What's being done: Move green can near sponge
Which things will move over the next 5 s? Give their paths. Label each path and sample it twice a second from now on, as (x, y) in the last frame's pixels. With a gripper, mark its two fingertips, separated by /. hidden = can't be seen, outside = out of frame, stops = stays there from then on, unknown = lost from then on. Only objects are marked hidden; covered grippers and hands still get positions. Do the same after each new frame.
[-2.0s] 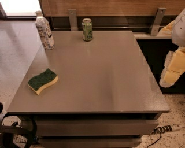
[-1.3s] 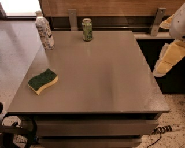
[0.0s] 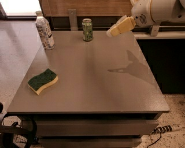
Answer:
robot gripper: (109, 34)/(112, 28) (108, 32)/(111, 27) (106, 29)/(110, 24) (101, 26)/(104, 22) (94, 26)/(98, 22) (88, 26)/(91, 23) (82, 27)/(86, 23) (79, 28)/(84, 23) (80, 26)/(86, 22) stops

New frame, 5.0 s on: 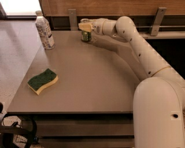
green can: (86, 30) (87, 28) (92, 25) (95, 25) (95, 25) (84, 37) (82, 39) (79, 48) (76, 58) (75, 65) (76, 65)
robot gripper: (79, 26)/(84, 22) (80, 24)/(86, 20) (85, 20)/(91, 16) (87, 20)/(94, 14) (87, 21)/(94, 14) (75, 33)/(82, 25) (72, 35)/(80, 26) (69, 46)/(78, 36) (66, 56)/(75, 46) (64, 63)/(74, 52) (65, 64)/(75, 53)

